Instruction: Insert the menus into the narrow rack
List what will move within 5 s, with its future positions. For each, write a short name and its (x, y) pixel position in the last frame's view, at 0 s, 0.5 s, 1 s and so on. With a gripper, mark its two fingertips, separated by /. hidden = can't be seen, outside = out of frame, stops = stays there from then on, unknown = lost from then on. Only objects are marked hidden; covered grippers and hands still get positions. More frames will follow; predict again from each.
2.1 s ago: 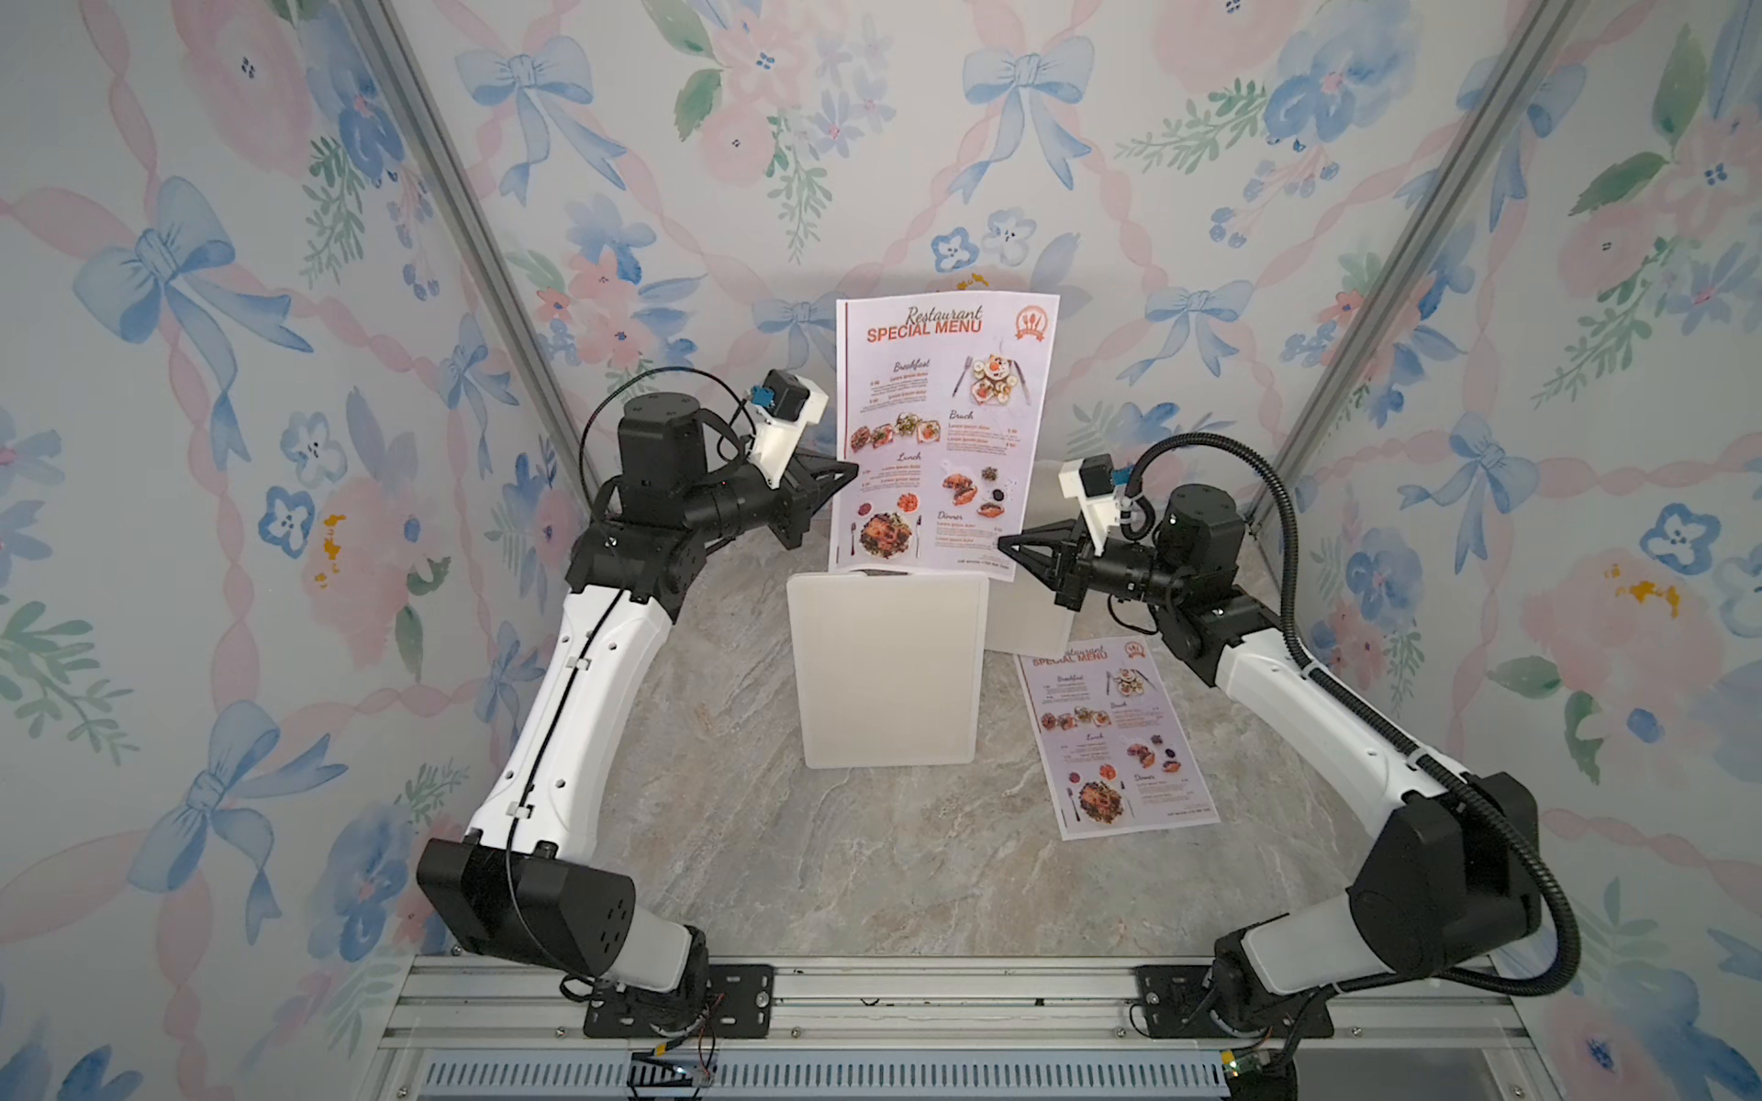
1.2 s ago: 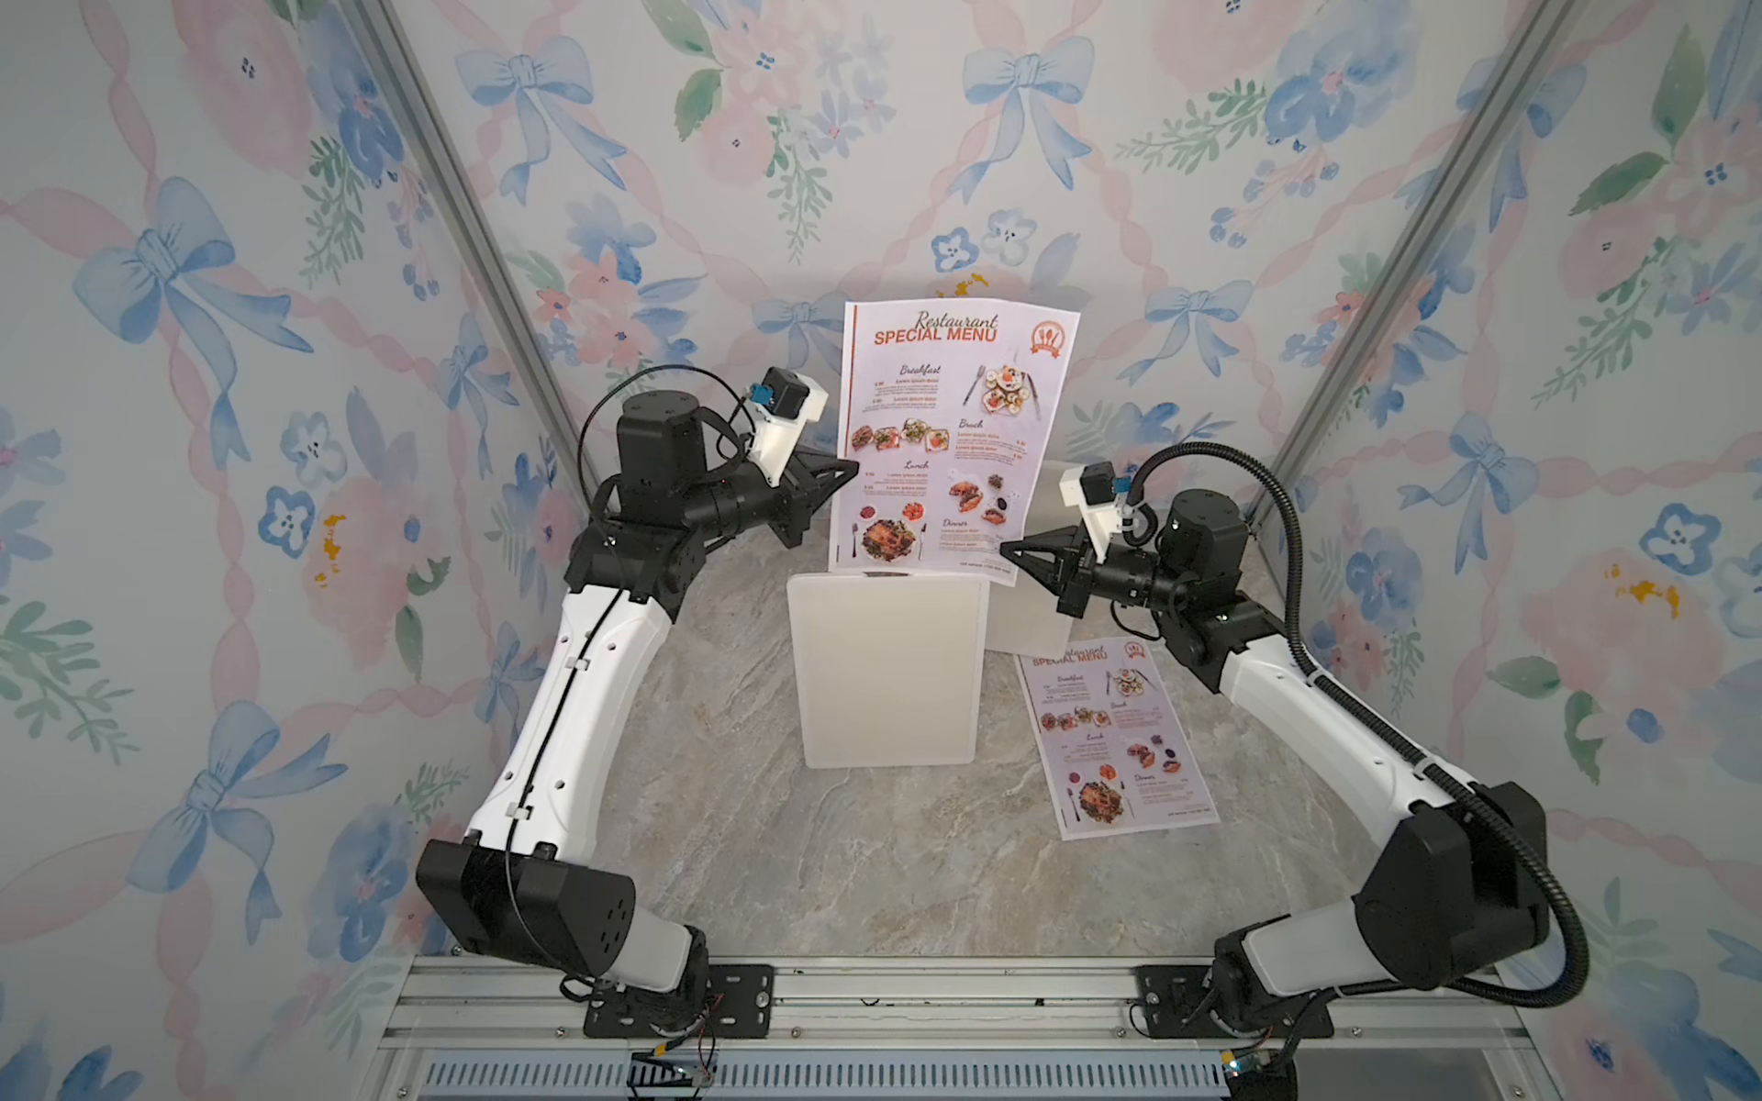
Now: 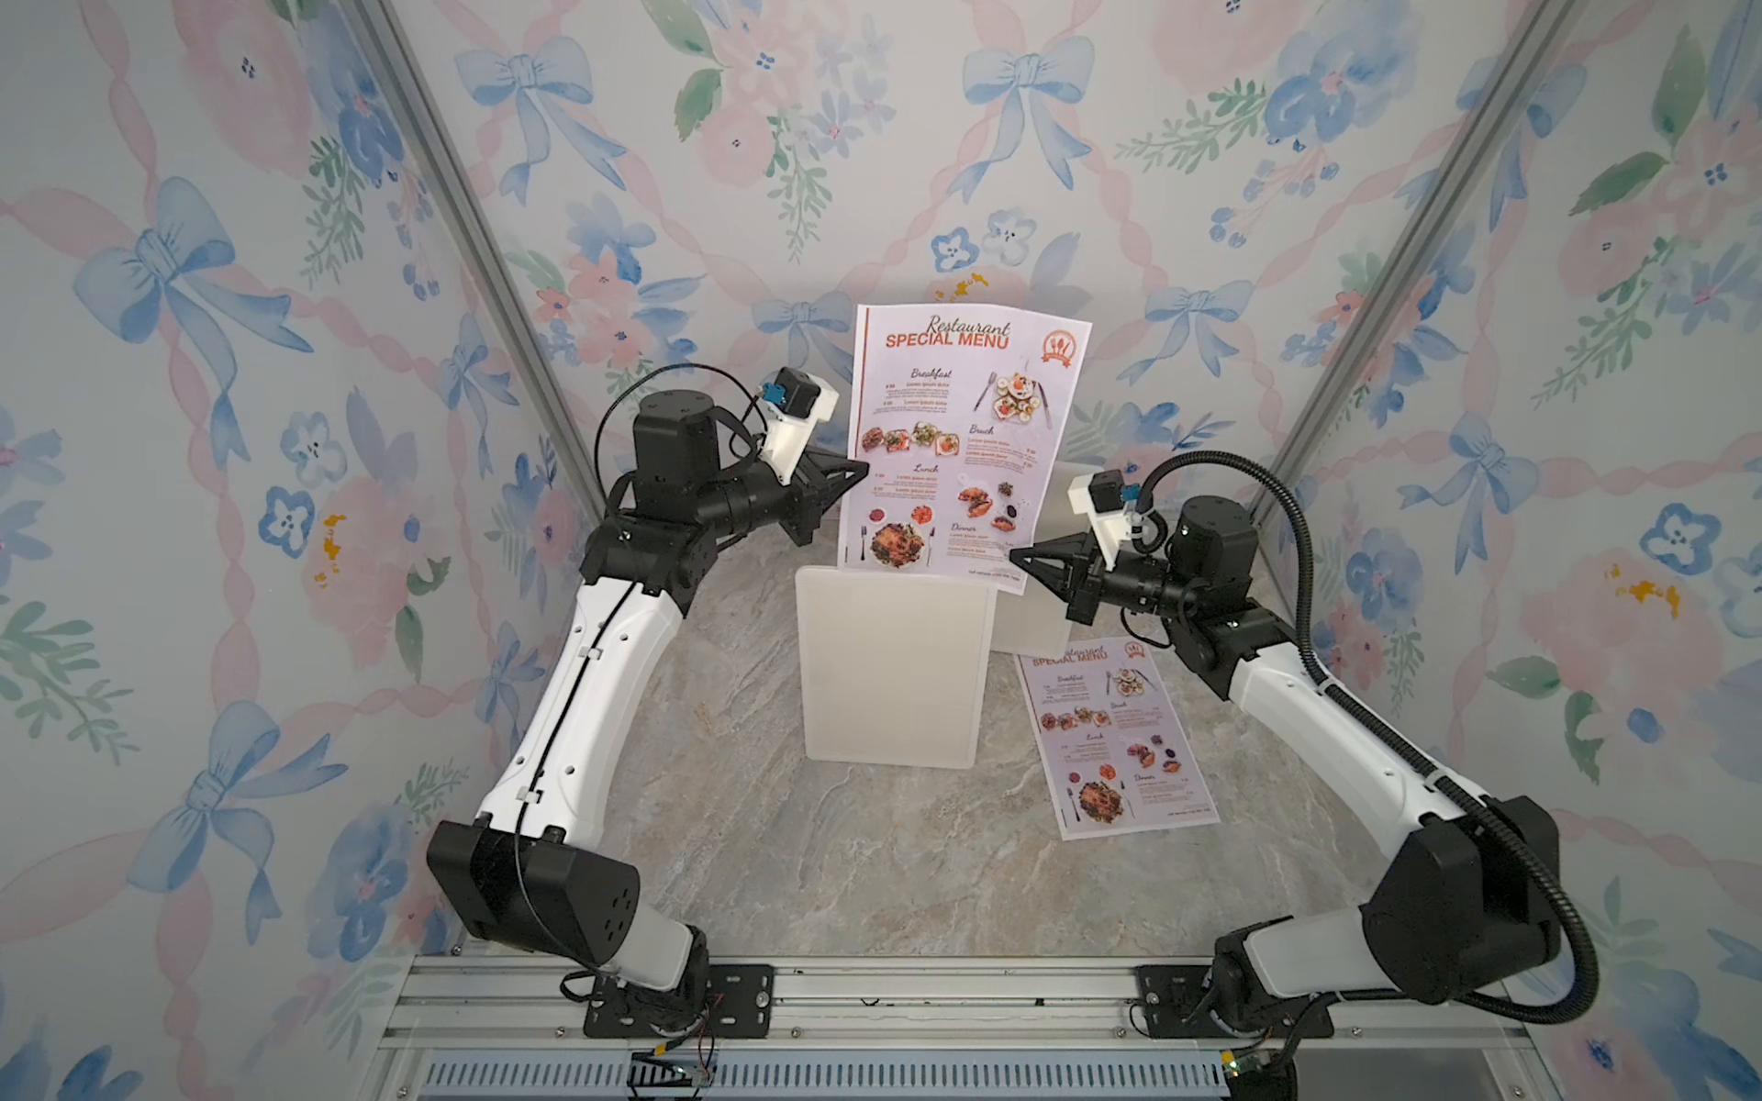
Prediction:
pink special menu sheet: (950, 446) (933, 446) (917, 447) (908, 449) (904, 449) (901, 449) (899, 449) (898, 450) (902, 456) (908, 462) (913, 467)
robot's left gripper: (864, 467)/(865, 468) (849, 469)/(850, 470) (834, 477)/(834, 478) (825, 475)/(826, 476) (822, 474)/(822, 475) (820, 474)/(821, 475) (818, 473)/(819, 474) (812, 472)/(813, 473) (820, 477)/(821, 478) (825, 477)/(826, 478) (824, 488)/(829, 493)
robot's right gripper: (1016, 551)/(1016, 551) (1005, 549)/(1005, 549) (994, 551)/(994, 551) (986, 553)/(986, 553) (983, 550)/(983, 550) (981, 549)/(981, 549) (980, 549)/(980, 549) (975, 550)/(975, 550) (978, 555)/(979, 553) (975, 544)/(988, 520) (973, 527)/(981, 512)

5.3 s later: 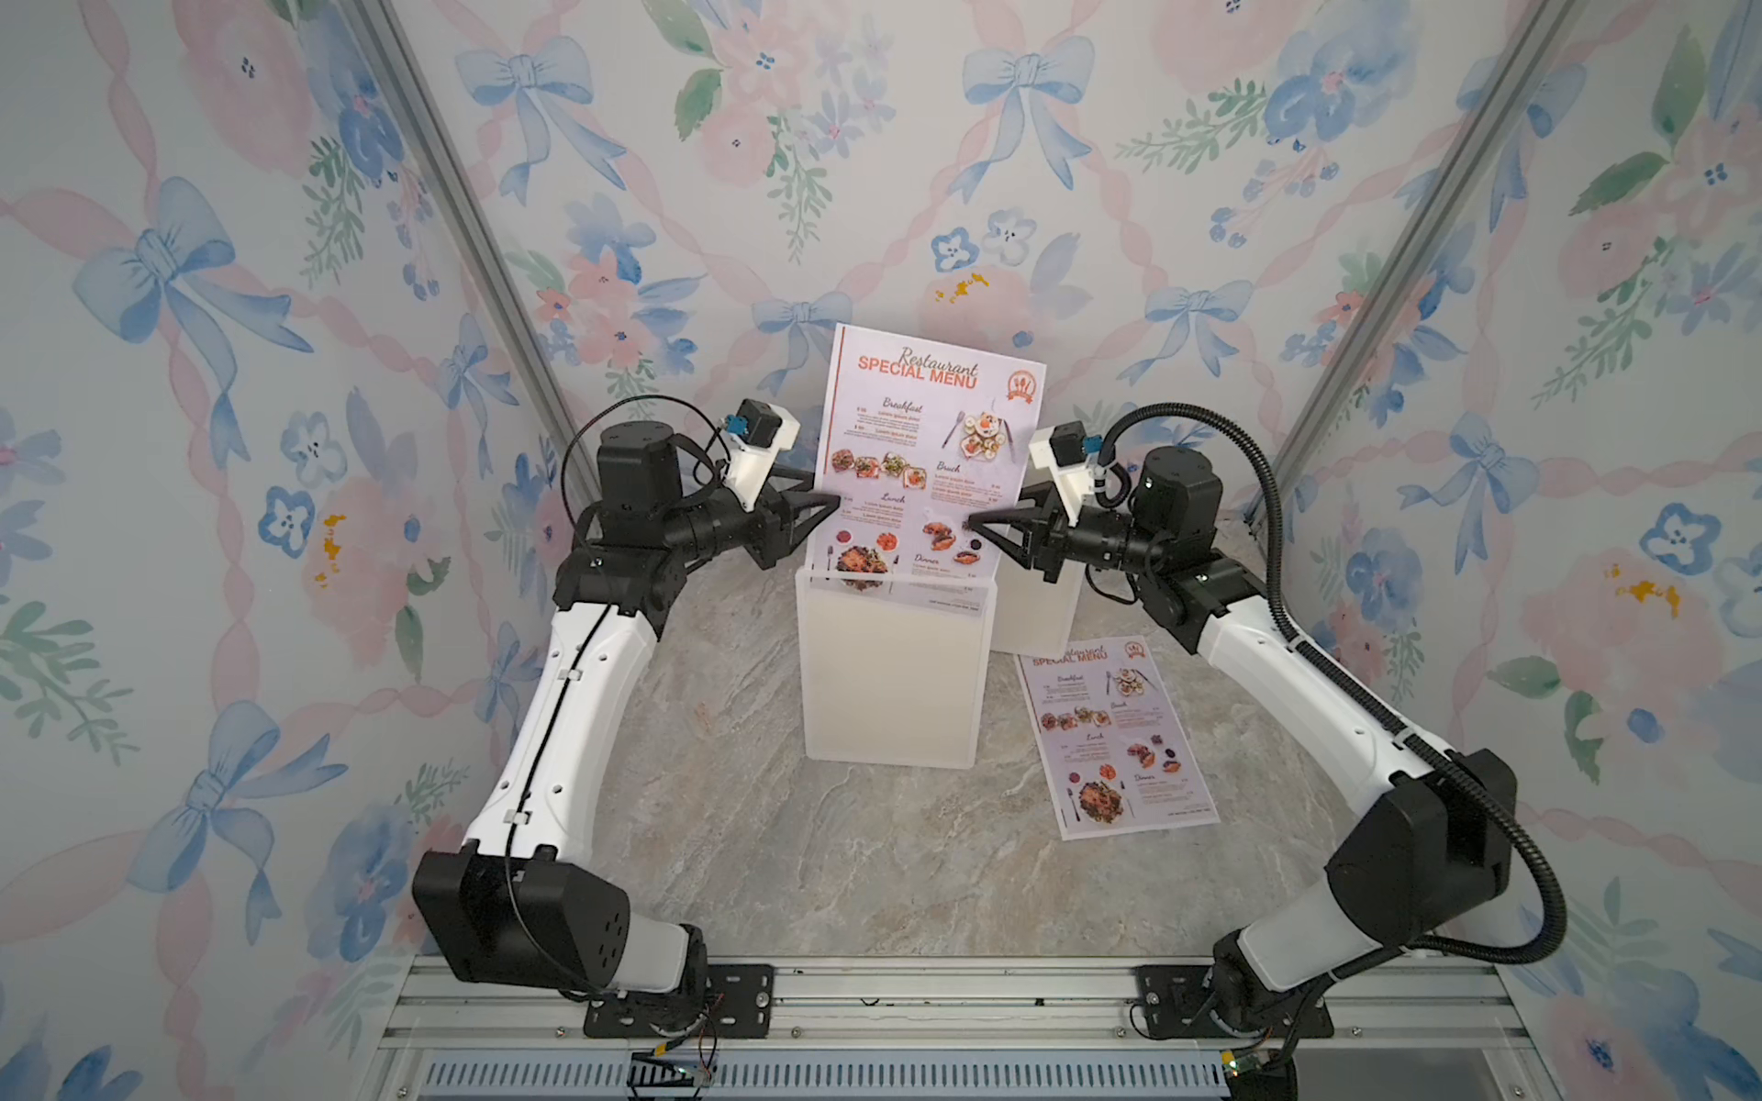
pink special menu sheet: (917, 471) (915, 470) (916, 481) (916, 484) (919, 477) (917, 481) (920, 474) (920, 476) (916, 488) (912, 499) (905, 525)

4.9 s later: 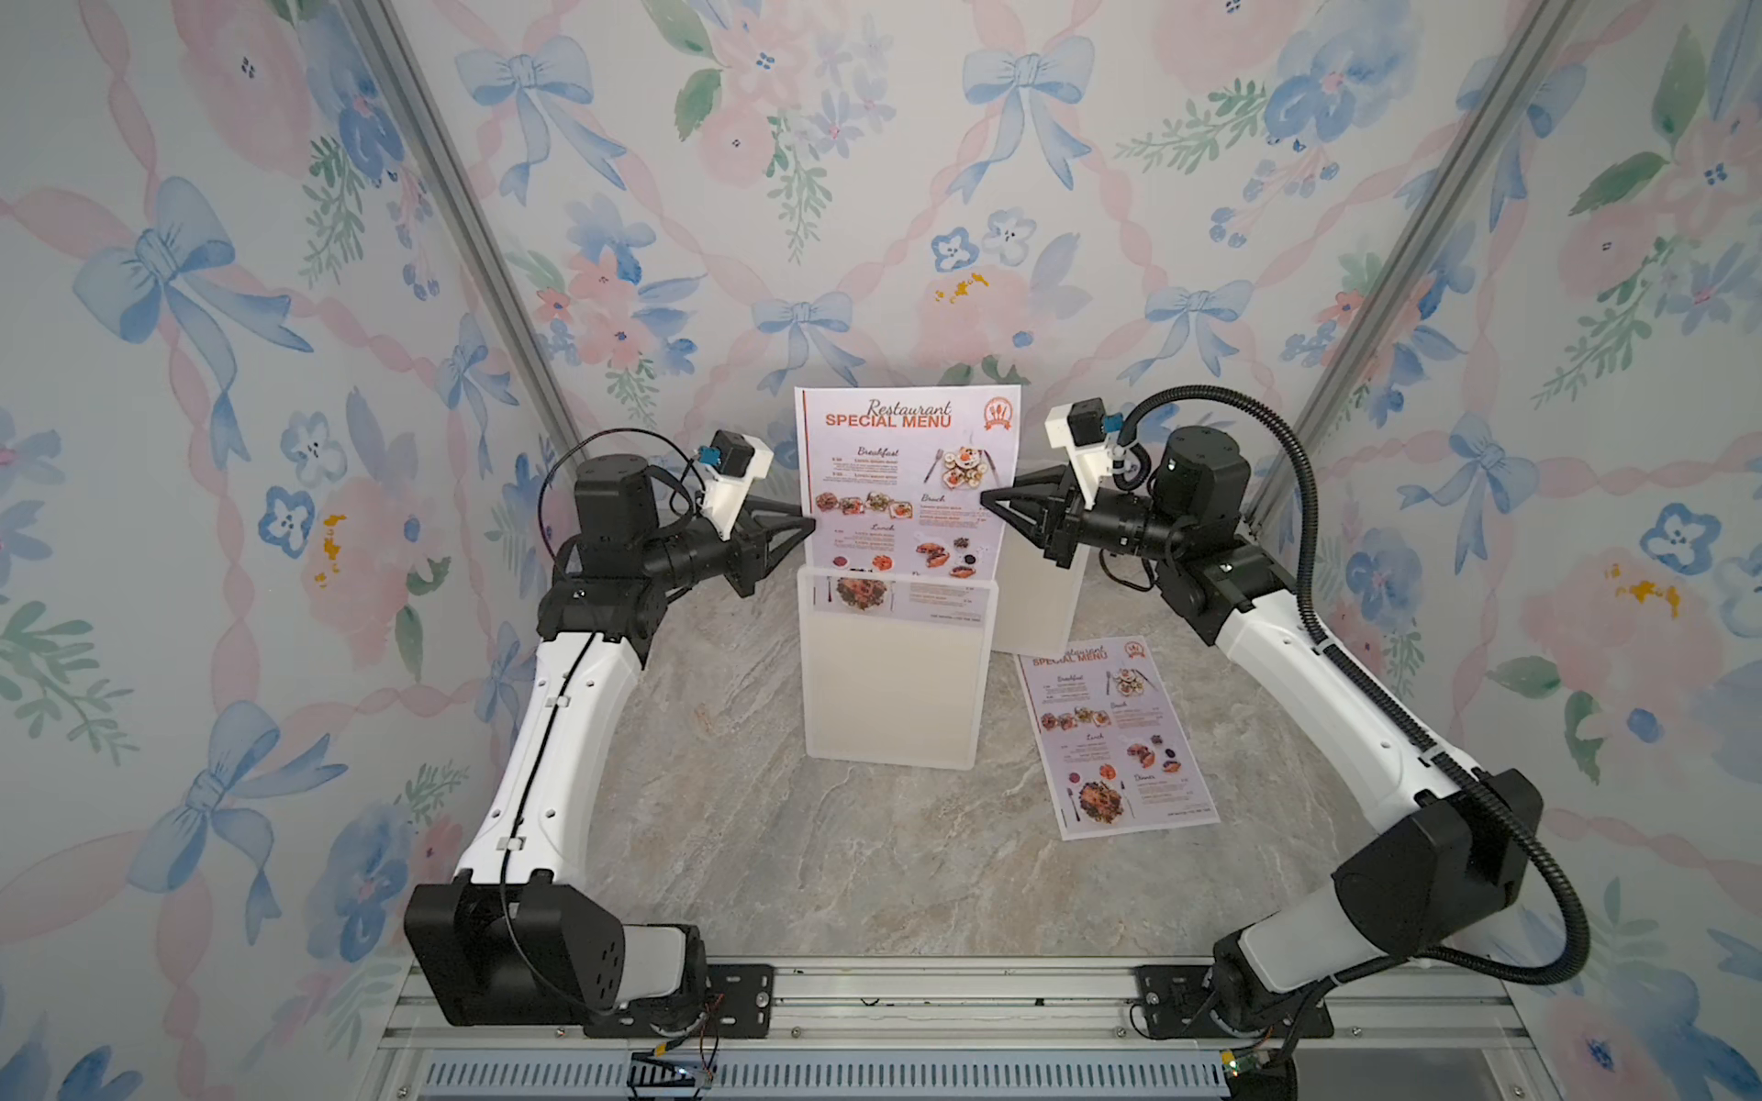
pink special menu sheet: (906, 512) (898, 611) (898, 669) (898, 669) (898, 669) (898, 669) (870, 653) (788, 623) (727, 611) stops
white narrow menu rack: (895, 669) (895, 669) (895, 669) (895, 669) (895, 669) (895, 669) (867, 653) (786, 622) (727, 608) stops
robot's left gripper: (801, 512)/(813, 524) (797, 492)/(819, 514) (795, 500)/(818, 520) (785, 535)/(820, 551) (781, 611)/(820, 634) (756, 606)/(798, 625) (735, 596)/(780, 612) (734, 593)/(778, 608) (731, 592)/(775, 607) (898, 561)/(937, 597) (933, 539)/(972, 565)
robot's right gripper: (983, 496)/(987, 488) (980, 501)/(984, 493) (971, 521)/(982, 502) (996, 579)/(1031, 550) (1012, 638)/(1027, 604) (990, 637)/(1003, 616) (950, 623)/(953, 620) (853, 583)/(855, 580) (792, 586)/(809, 557) (1070, 532)/(1106, 515) (1101, 560)/(1126, 557)

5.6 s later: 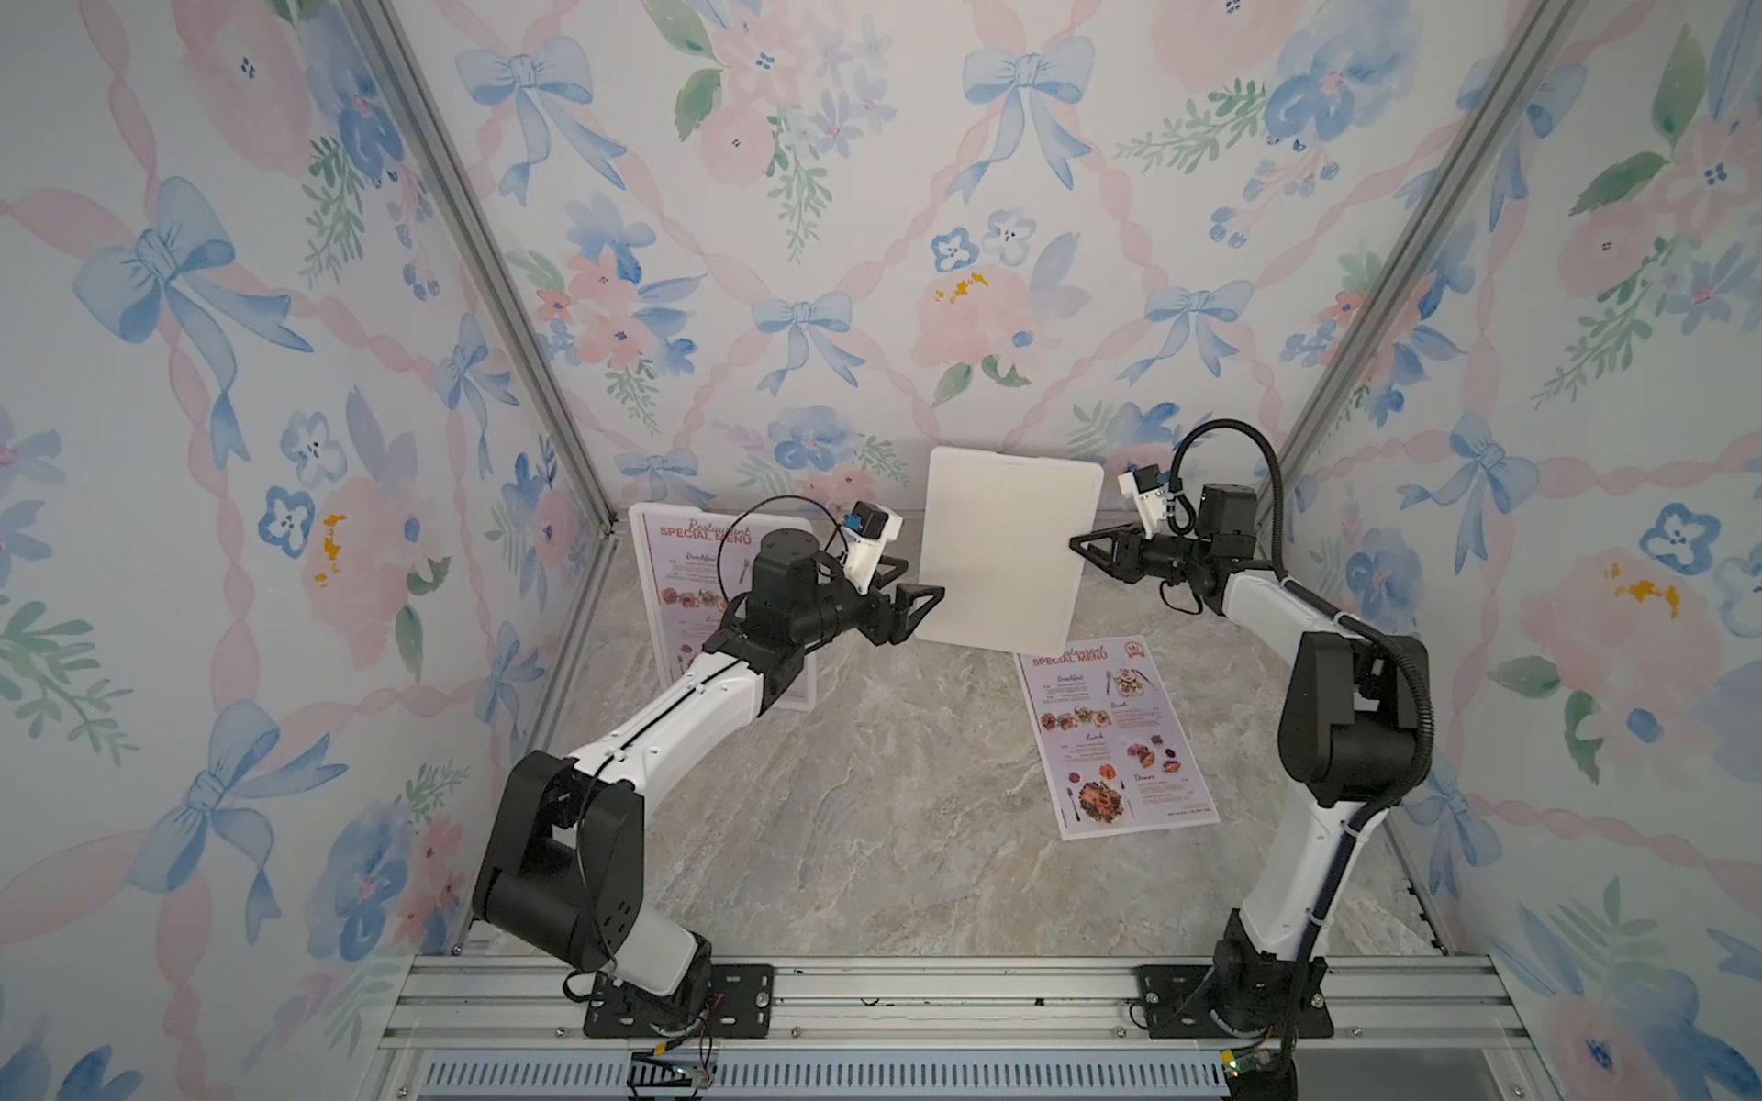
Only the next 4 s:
second white narrow menu rack: (1005, 553) (988, 572) (967, 600) (927, 669) (903, 709) stops
robot's left gripper: (907, 566)/(941, 592) (883, 559)/(926, 581) (833, 541)/(879, 564) (816, 541)/(863, 565) (796, 537)/(844, 560) (862, 563)/(906, 592) (1078, 671)/(1129, 709) (1112, 694)/(1166, 718) (1101, 698)/(1155, 714)
robot's right gripper: (1075, 539)/(1081, 535) (1060, 531)/(1062, 530) (1035, 595)/(1036, 593) (1002, 689)/(1002, 687) (986, 697)/(990, 683) (1058, 657)/(1082, 638) (1170, 662)/(1195, 671) (1123, 726)/(1123, 726) (1124, 728)/(1125, 728)

